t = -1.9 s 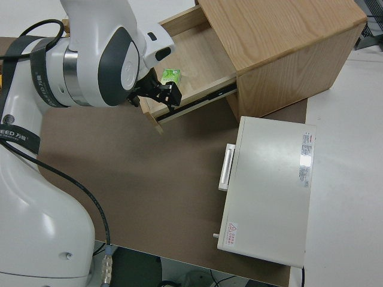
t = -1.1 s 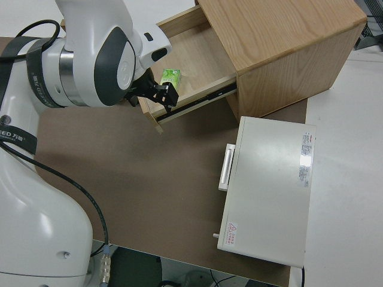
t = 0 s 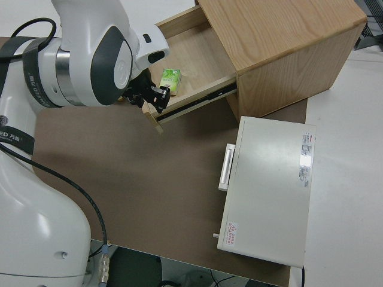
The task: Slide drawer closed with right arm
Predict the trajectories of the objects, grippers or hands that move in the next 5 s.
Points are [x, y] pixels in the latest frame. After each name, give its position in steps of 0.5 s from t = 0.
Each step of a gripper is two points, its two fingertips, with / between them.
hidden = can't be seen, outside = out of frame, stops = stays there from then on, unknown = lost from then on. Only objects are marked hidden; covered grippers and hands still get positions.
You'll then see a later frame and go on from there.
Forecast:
robot's right gripper: [161, 111]/[143, 106] [142, 109]/[141, 109] [125, 110]/[125, 110] [103, 111]/[103, 111] [90, 118]/[90, 117] [91, 117]/[90, 117] [99, 120]/[99, 120] [100, 120]/[100, 120] [109, 117]/[108, 117] [118, 116]/[117, 115] [123, 115]/[123, 115]

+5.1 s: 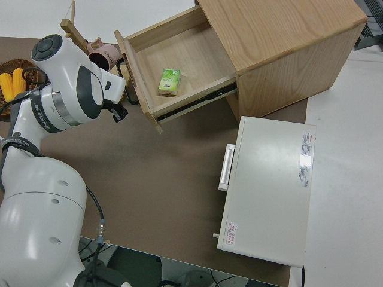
wooden drawer with black handle: [175, 68] [180, 65] [185, 63] [190, 61] [196, 58] [203, 55] [211, 52] [221, 47] [235, 41] [249, 35] [257, 31]
small green tissue pack: [170, 82] [175, 80] [180, 78] [185, 75] [192, 72] [198, 70] [206, 66] [213, 63] hidden hidden hidden
robot's right gripper: [126, 115]/[125, 115] [135, 113]/[135, 113] [142, 111]/[142, 110] [150, 107]/[150, 107] [154, 98]/[154, 97] [157, 91]/[157, 91] [162, 83]/[162, 83] [174, 76]/[174, 76] [189, 72]/[189, 72] [205, 69]/[205, 69] [207, 68]/[207, 68]

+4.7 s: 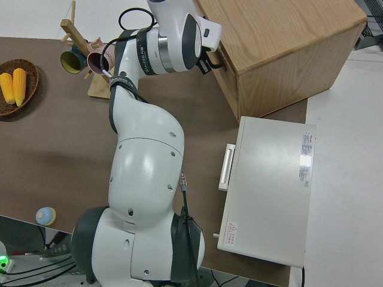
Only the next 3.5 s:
robot's right gripper: [205, 69]/[205, 69] [208, 67]/[208, 67] [208, 66]/[208, 66] [197, 63]/[196, 62] [184, 84]/[174, 80] [176, 97]/[145, 92] [170, 106]/[138, 100] [167, 102]/[134, 97]

